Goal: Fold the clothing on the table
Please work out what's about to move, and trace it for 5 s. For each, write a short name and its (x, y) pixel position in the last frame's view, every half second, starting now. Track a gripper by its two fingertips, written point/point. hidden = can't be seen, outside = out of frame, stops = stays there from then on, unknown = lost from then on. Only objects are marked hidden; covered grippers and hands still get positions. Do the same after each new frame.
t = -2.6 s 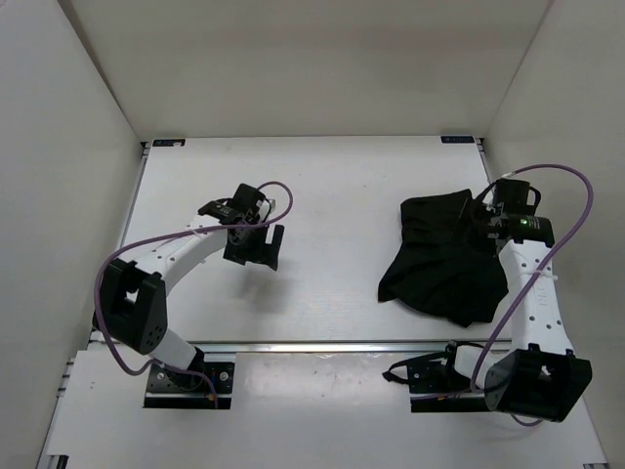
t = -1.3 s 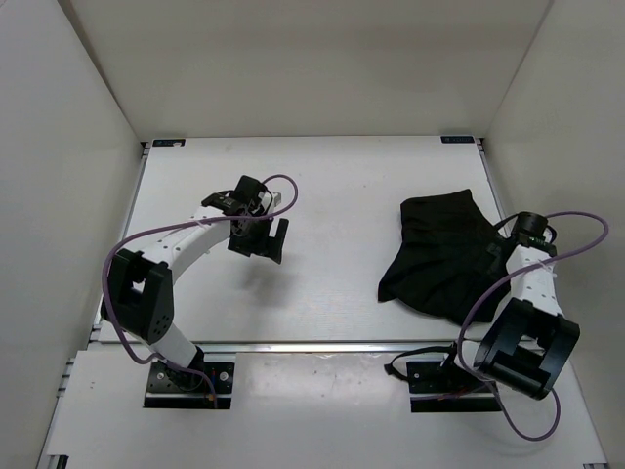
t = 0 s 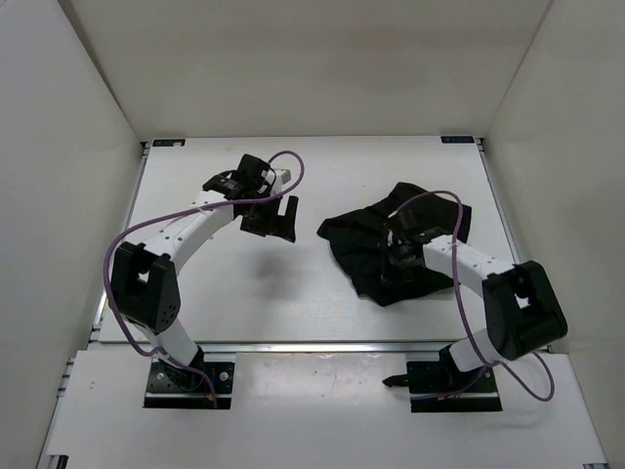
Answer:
black pleated skirt: (395, 243) (395, 243) (395, 243) (384, 233) (366, 214) (319, 235) (337, 268) (334, 280) (331, 280) (326, 271) (326, 268)
robot's left gripper: (267, 234)/(295, 240) (285, 229)/(312, 235) (283, 228)/(311, 233) (280, 232)/(308, 236) (253, 207)/(283, 208) (218, 150)/(254, 149) (295, 197)/(324, 207) (340, 221)/(362, 234) (353, 244)/(353, 244) (285, 235)/(285, 235) (294, 200)/(314, 201)
robot's right gripper: (381, 285)/(381, 285) (427, 252)/(448, 262) (420, 284)/(442, 292) (405, 261)/(405, 261) (358, 91)/(358, 91) (376, 205)/(376, 205) (386, 277)/(386, 277) (387, 320)/(387, 320) (394, 312)/(394, 312) (413, 250)/(413, 250) (401, 193)/(416, 199)

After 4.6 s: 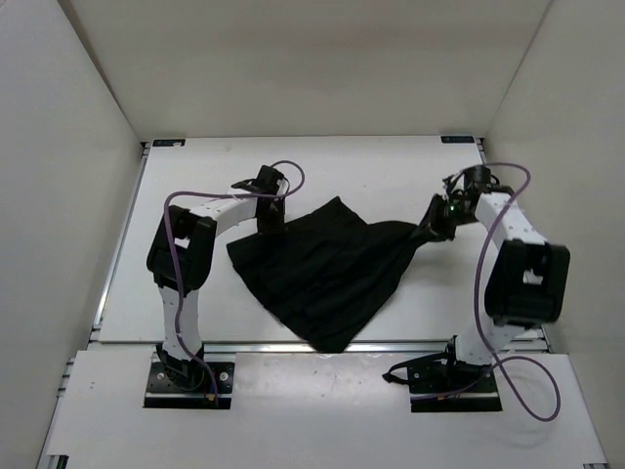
black pleated skirt: (325, 270) (326, 268) (326, 268) (326, 268) (328, 268) (344, 209) (345, 180) (324, 208) (330, 187) (339, 180) (336, 225)
robot's left gripper: (283, 238)/(283, 238) (292, 191)/(318, 192) (302, 194)/(326, 197) (316, 195)/(334, 196) (328, 200)/(329, 200) (308, 174)/(308, 174) (260, 88)/(260, 88) (252, 180)/(252, 180) (271, 163)/(271, 163) (259, 101)/(259, 101) (248, 184)/(248, 184)
robot's right gripper: (411, 238)/(413, 239) (404, 196)/(419, 202) (404, 250)/(423, 260) (398, 243)/(416, 253) (396, 223)/(398, 224) (407, 163)/(407, 163) (397, 113)/(397, 113) (396, 179)/(396, 179) (389, 168)/(389, 168) (405, 95)/(405, 95) (404, 192)/(404, 192)

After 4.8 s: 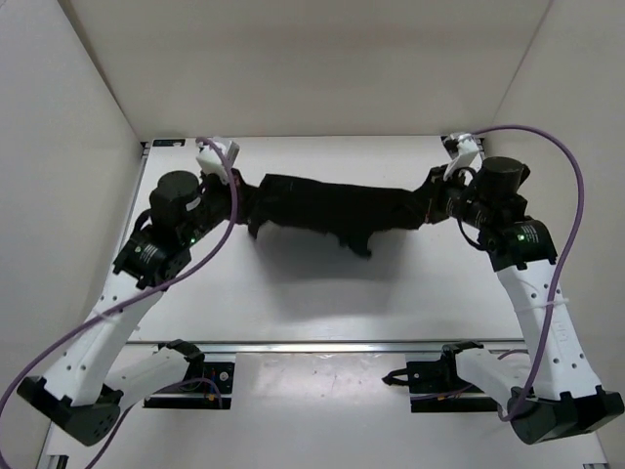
black pleated skirt: (339, 209) (329, 256) (323, 269) (323, 240) stops
robot's left gripper: (258, 188)/(258, 188) (261, 189)/(261, 189) (266, 190)/(268, 190) (261, 195)/(282, 194) (283, 256)/(283, 256) (279, 267)/(279, 267) (262, 256)/(268, 255) (233, 219)/(264, 217) (248, 241)/(278, 243) (244, 239)/(273, 238) (259, 204)/(283, 196)
robot's right gripper: (404, 197)/(404, 197) (389, 192)/(389, 192) (364, 185)/(367, 185) (374, 198)/(387, 198) (376, 258)/(376, 258) (386, 265)/(386, 265) (399, 259)/(400, 260) (388, 212)/(415, 214) (380, 241)/(406, 243) (391, 233)/(416, 237) (370, 186)/(391, 188)

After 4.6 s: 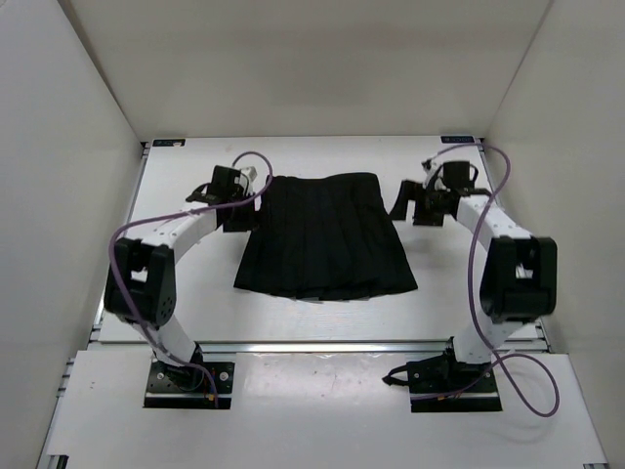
black pleated skirt: (325, 241) (325, 241) (325, 241) (325, 241) (327, 243) (329, 242) (332, 160) (326, 211) (315, 244) (302, 226) (299, 212)
robot's left gripper: (246, 229)/(274, 227) (259, 200)/(282, 191) (261, 179)/(284, 170) (264, 182)/(284, 174) (270, 183)/(283, 178) (281, 181)/(281, 181) (269, 116)/(269, 116) (261, 222)/(261, 222) (253, 252)/(254, 252) (246, 218)/(247, 217) (245, 202)/(246, 202)
robot's right gripper: (390, 218)/(412, 222) (367, 183)/(389, 185) (368, 176)/(389, 179) (364, 170)/(382, 173) (366, 177)/(374, 178) (373, 182)/(373, 182) (390, 91)/(390, 91) (387, 226)/(387, 226) (369, 242)/(369, 242) (350, 187)/(350, 187) (345, 174)/(345, 174)

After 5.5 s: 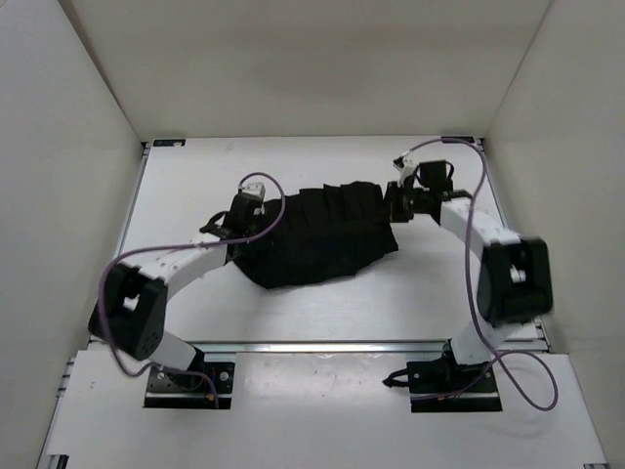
black pleated skirt: (316, 235) (320, 270) (315, 267) (311, 261) (310, 261) (307, 261) (306, 261) (306, 261) (304, 259) (316, 250) (335, 237)
robot's left gripper: (268, 239)/(268, 239) (253, 251)/(253, 251) (253, 234)/(253, 234) (232, 226)/(259, 221) (260, 234)/(260, 234) (252, 271)/(252, 271) (236, 243)/(263, 241) (218, 260)/(244, 257) (233, 270)/(235, 270) (257, 262)/(258, 262) (300, 257)/(300, 257)
robot's right gripper: (371, 219)/(371, 219) (374, 243)/(374, 243) (368, 225)/(368, 225) (371, 202)/(382, 203) (346, 235)/(346, 235) (365, 258)/(365, 258) (379, 256)/(401, 258) (372, 264)/(394, 266) (361, 256)/(375, 257) (385, 249)/(385, 249) (338, 201)/(338, 201)

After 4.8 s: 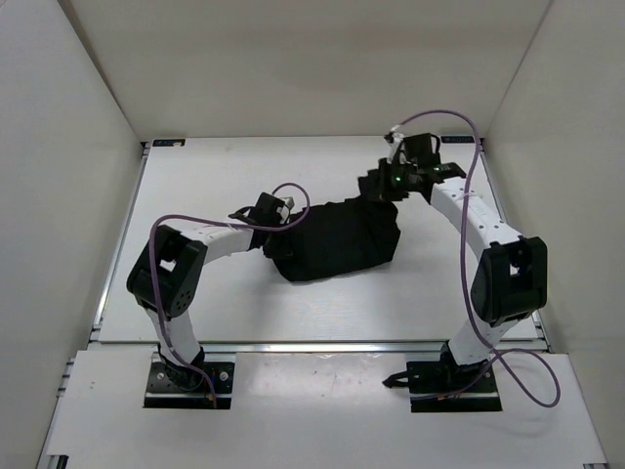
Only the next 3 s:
black pleated skirt: (338, 236) (329, 237) (319, 242) (313, 244) stops
robot's left gripper: (293, 258)/(293, 258) (302, 255)/(303, 254) (288, 256)/(290, 255) (252, 227)/(262, 222) (293, 265)/(293, 265) (270, 248)/(292, 241) (227, 241)/(260, 241)
robot's right gripper: (369, 198)/(369, 198) (305, 227)/(305, 227) (292, 237)/(299, 238) (331, 207)/(331, 207) (329, 255)/(329, 255) (352, 217)/(359, 220) (390, 230)/(420, 233)

